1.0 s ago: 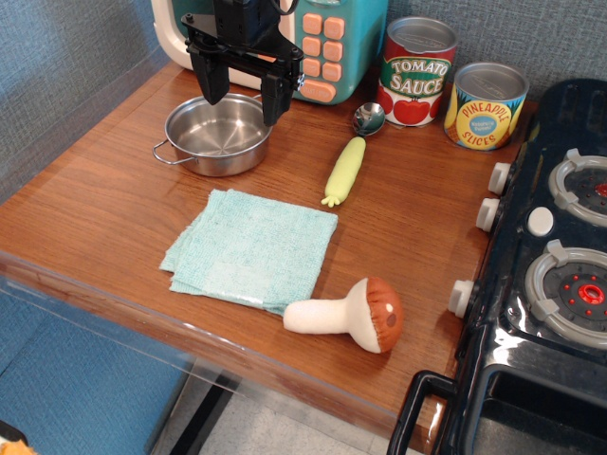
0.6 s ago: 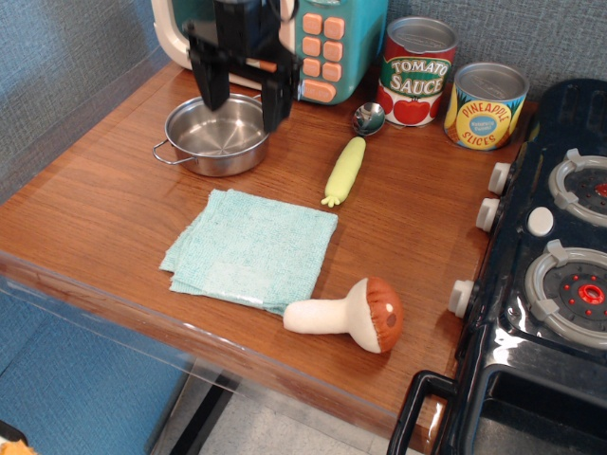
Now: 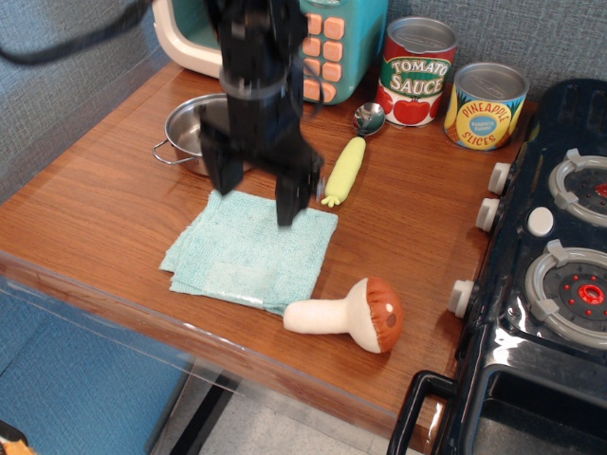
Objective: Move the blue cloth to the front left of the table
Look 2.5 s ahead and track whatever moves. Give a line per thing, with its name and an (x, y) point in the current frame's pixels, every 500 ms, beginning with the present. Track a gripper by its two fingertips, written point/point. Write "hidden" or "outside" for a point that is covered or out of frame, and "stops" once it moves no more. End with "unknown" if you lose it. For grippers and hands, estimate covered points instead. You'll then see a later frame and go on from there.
light blue folded cloth: (252, 249) (249, 248) (235, 240) (157, 226) (112, 214) (86, 204)
black robot gripper: (224, 195)/(285, 226) (222, 242)/(277, 273) (211, 227)/(257, 262) (135, 214)/(177, 245) (88, 183)/(129, 212) (59, 147)/(100, 175)

